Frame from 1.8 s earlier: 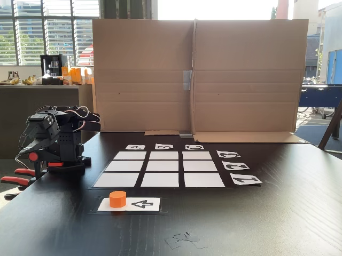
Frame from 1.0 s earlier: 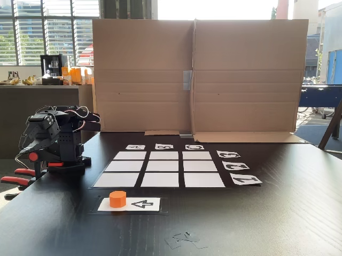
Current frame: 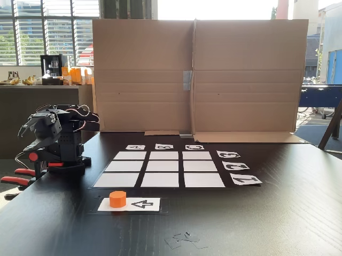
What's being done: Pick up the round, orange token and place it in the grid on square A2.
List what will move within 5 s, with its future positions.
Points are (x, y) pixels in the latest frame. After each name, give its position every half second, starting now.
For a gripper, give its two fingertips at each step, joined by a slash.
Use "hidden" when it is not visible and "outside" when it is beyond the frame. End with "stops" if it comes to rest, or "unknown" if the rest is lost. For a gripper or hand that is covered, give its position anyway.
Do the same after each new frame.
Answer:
orange token: (118, 199) (118, 199) (118, 199) (118, 199) (118, 199) (118, 199) (117, 199) (117, 199) (116, 186) (116, 153) (126, 134)
gripper: (22, 151)/(18, 142) (49, 143)/(41, 131) (68, 144)/(60, 138) (96, 158)/(91, 160) (112, 174)/(112, 181) (117, 190)/(116, 201) (117, 196)/(115, 208) (115, 201)/(114, 205) (110, 194)/(110, 197) (111, 155)/(117, 154) (122, 138)/(131, 136)

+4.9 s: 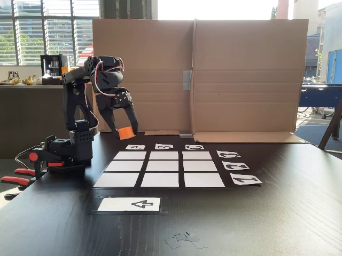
orange token: (126, 133) (127, 138) (127, 143) (126, 150) (124, 157) (122, 162) stops
gripper: (120, 140)/(129, 138) (128, 140)/(136, 138) (128, 147)/(133, 145) (121, 160)/(126, 158) (117, 168)/(122, 166) (117, 169)/(125, 166) (125, 170)/(133, 166) (144, 154)/(154, 148) (105, 103)/(116, 90) (18, 84)/(21, 75) (18, 117)/(18, 116)

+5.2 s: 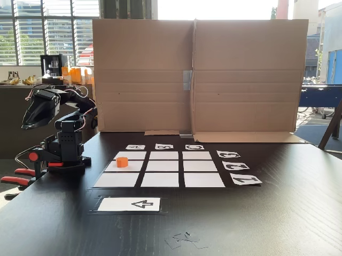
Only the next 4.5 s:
gripper: (24, 129)/(24, 128) (26, 154)/(26, 154) (26, 157)/(26, 156) (26, 157)/(26, 156) (26, 157)/(26, 157) (23, 157)/(23, 157) stops

